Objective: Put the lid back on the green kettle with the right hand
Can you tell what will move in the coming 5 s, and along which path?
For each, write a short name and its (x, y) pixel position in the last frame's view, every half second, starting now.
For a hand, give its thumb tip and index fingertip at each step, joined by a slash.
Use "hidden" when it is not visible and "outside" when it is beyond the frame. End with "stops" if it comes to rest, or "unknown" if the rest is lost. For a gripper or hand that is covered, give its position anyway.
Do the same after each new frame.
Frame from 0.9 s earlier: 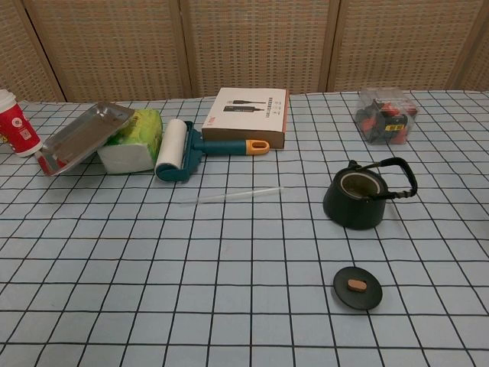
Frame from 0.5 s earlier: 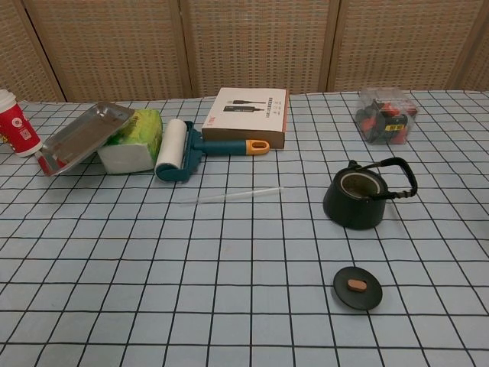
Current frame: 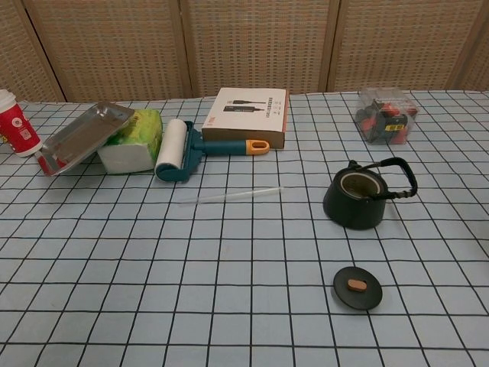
dark green kettle lid with wooden knob: (358, 288) (358, 288) (358, 288) (358, 288) (358, 288) (358, 288) (357, 286) (358, 285) (358, 276) (366, 214) (372, 160)
right robot hand: outside (487, 248)/(471, 172) (429, 287)/(385, 222) (393, 297)/(347, 232) (373, 312)/(327, 252) (367, 315)/(325, 264) (371, 310)/(333, 264) (374, 307)/(340, 264) (374, 298)/(343, 256) (381, 235)/(353, 193) (383, 181)/(362, 141)

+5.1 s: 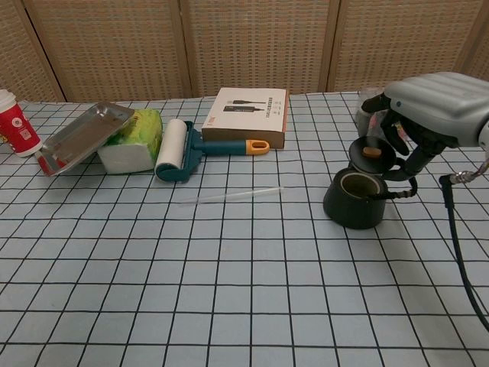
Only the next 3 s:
dark green kettle lid with wooden knob: (372, 155) (358, 165) (361, 174) (364, 177) (361, 184) stops
right robot hand: (383, 175)/(362, 137) (369, 182)/(348, 148) (372, 192)/(352, 157) (375, 196)/(356, 161) (379, 196)/(349, 156) (380, 191)/(354, 141) (487, 126)/(470, 80)

